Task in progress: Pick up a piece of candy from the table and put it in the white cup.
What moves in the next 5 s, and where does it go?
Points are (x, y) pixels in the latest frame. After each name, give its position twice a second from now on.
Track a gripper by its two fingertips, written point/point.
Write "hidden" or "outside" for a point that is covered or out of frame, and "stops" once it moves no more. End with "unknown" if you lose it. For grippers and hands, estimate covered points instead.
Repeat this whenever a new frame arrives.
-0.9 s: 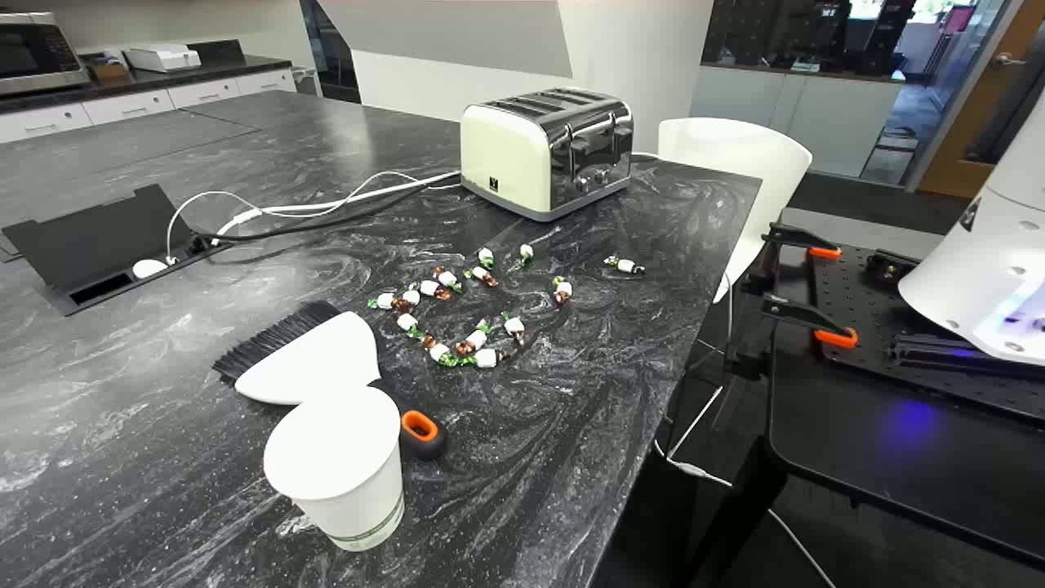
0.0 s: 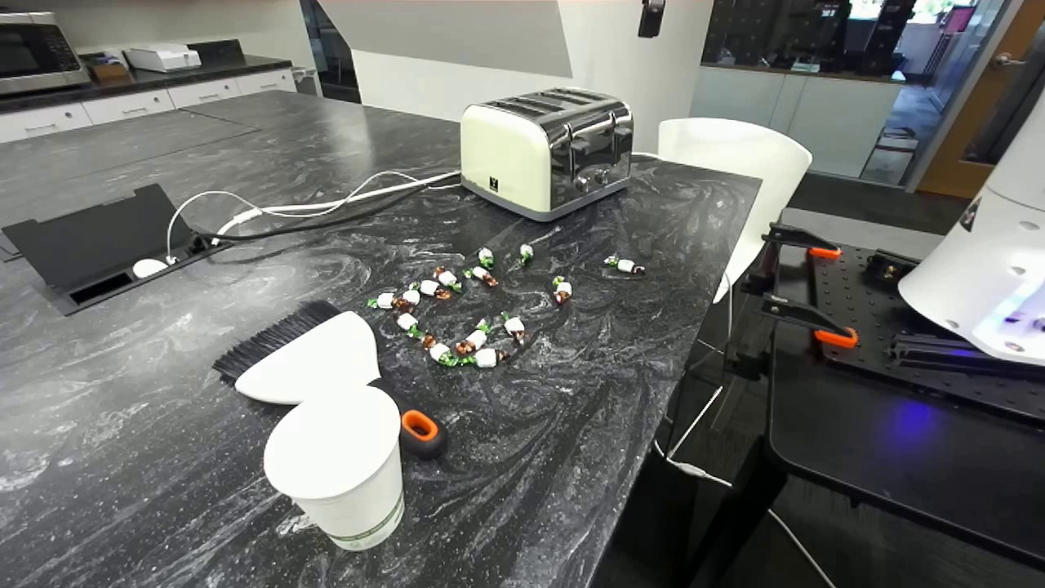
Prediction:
green and white wrapped candy: (526, 253) (526, 253) (526, 253) (526, 253) (526, 253) (526, 253) (526, 253) hidden (514, 250) (503, 240) (492, 218)
gripper: (644, 38)/(648, 37) (607, 114)/(630, 126) (589, 144)/(612, 162) (563, 153)/(576, 177) (546, 190)/(548, 218) (539, 207)/(537, 236) (533, 223)/(529, 252) (531, 237)/(528, 263) (526, 253)/(525, 262) (519, 254)/(519, 254) (508, 216)/(508, 216)

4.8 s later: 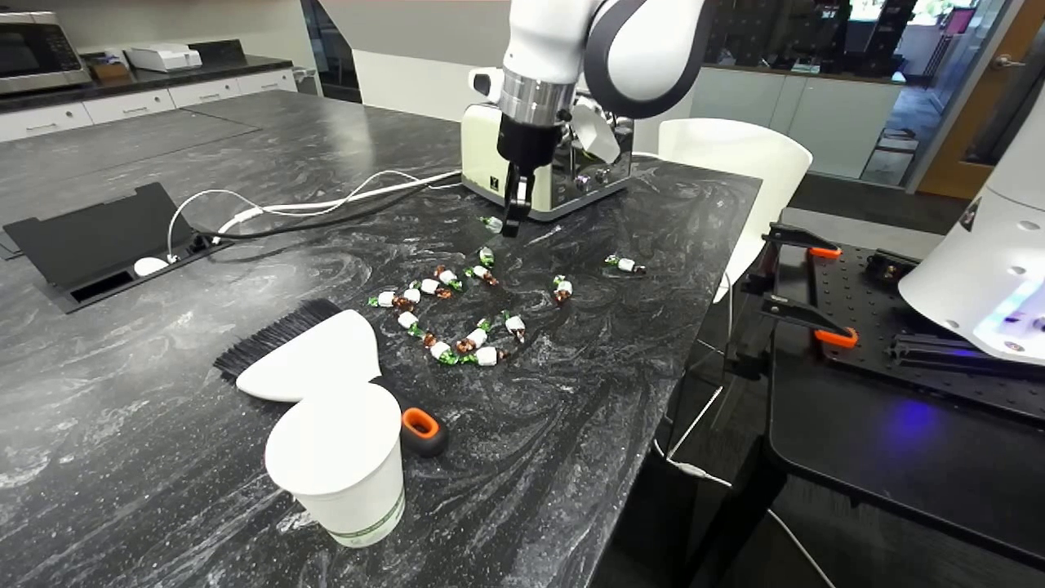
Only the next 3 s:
green and white wrapped candy: (495, 224) (487, 208) (436, 270) (381, 337) (327, 403) (369, 469) (364, 474)
gripper: (509, 234)/(509, 234) (501, 215)/(501, 215) (484, 299)/(485, 300) (409, 347)/(411, 348) (356, 395)/(357, 396) (315, 372)/(347, 406) (283, 303)/(354, 377)

